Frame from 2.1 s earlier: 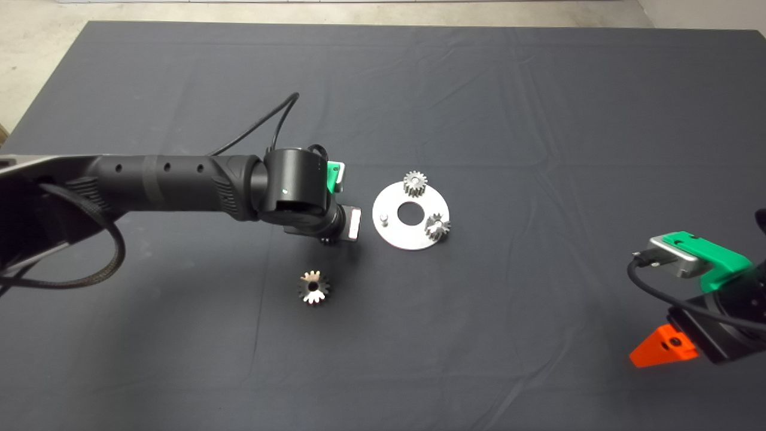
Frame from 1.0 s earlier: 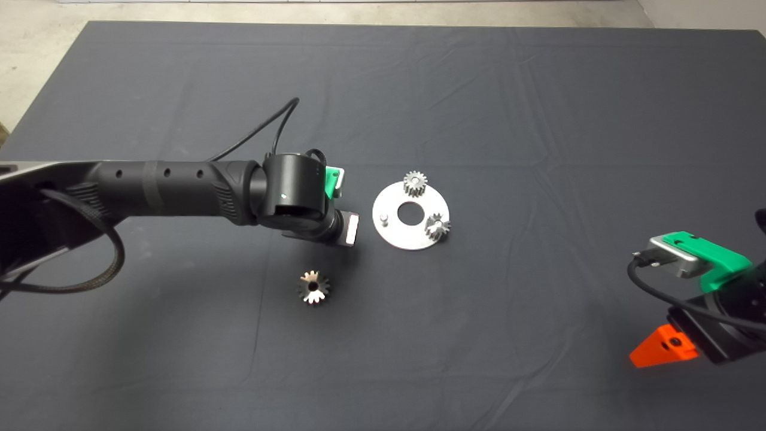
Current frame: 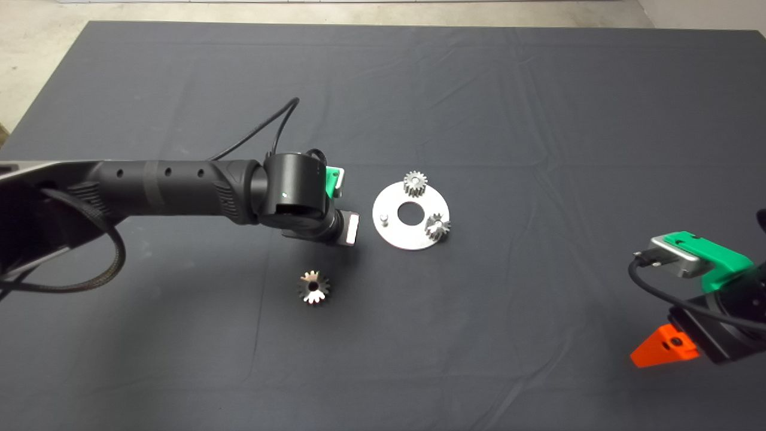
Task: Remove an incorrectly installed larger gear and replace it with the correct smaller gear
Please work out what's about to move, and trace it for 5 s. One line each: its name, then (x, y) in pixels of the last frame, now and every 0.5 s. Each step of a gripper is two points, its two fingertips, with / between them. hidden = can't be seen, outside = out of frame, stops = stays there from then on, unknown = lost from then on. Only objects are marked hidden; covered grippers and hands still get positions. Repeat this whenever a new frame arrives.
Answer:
small silver gear: hidden (339, 217) (352, 208) (371, 198) (380, 201) (383, 209) (382, 210) (381, 206) (381, 210) (381, 217) (381, 218)
robot's left gripper: (324, 233)/(342, 235) (331, 234)/(348, 233) (354, 209)/(371, 209) (368, 195)/(387, 195) (375, 203)/(394, 204) (378, 209)/(397, 210) (377, 208)/(396, 209) (375, 201)/(394, 201) (376, 207)/(394, 207) (376, 216)/(394, 217) (376, 215)/(394, 216)

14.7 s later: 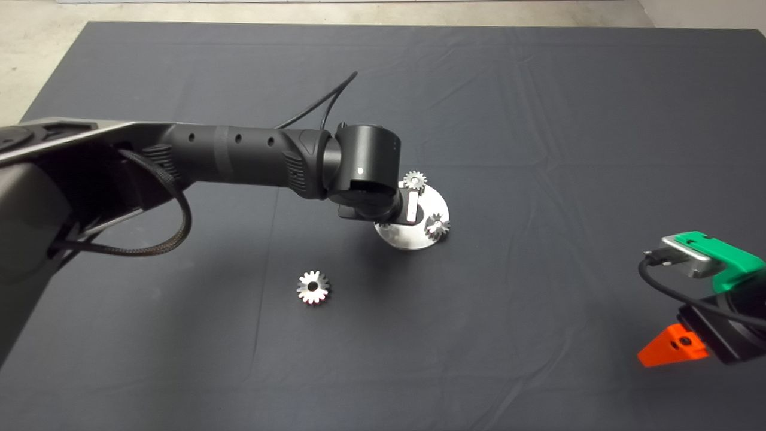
robot's left gripper: (378, 214)/(395, 215) (378, 215)/(396, 216) (378, 215)/(395, 216) (377, 214)/(395, 215) (377, 214)/(395, 215) (378, 216)/(395, 217) (378, 217)/(395, 218) (377, 218)/(395, 219) (375, 218)/(397, 219) (372, 218)/(399, 219) (345, 233)/(381, 234)

